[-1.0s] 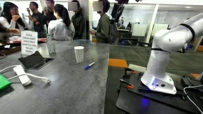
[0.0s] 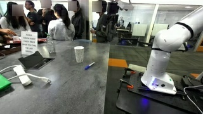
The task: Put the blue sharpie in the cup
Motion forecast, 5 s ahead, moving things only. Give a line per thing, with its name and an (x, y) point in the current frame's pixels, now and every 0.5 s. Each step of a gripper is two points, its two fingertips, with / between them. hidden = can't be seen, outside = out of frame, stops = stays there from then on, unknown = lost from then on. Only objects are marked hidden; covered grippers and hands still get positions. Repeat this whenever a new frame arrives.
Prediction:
blue sharpie marker: (89, 66) (89, 66) (89, 66) (89, 66) (89, 66) (89, 66) (89, 66) (90, 66) (91, 64) (93, 54) (94, 45)
gripper: (111, 29)/(104, 31) (100, 43)/(91, 44) (98, 51)/(88, 50) (102, 57)/(92, 55) (103, 62)/(94, 60) (100, 63)/(91, 62) (98, 64)/(90, 62) (95, 65)/(91, 64) (93, 63)/(91, 62) (95, 52)/(93, 52) (96, 41)/(94, 41)

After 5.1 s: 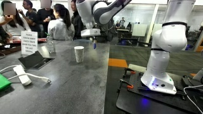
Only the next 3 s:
blue sharpie marker: (95, 43) (89, 40) (80, 41) (78, 43) hidden hidden hidden
gripper: (96, 40)/(94, 40) (88, 36)/(87, 36) (80, 36)/(78, 36) (77, 38)/(76, 38) (77, 40)/(76, 40) (79, 39)/(73, 40) (79, 37)/(69, 39)

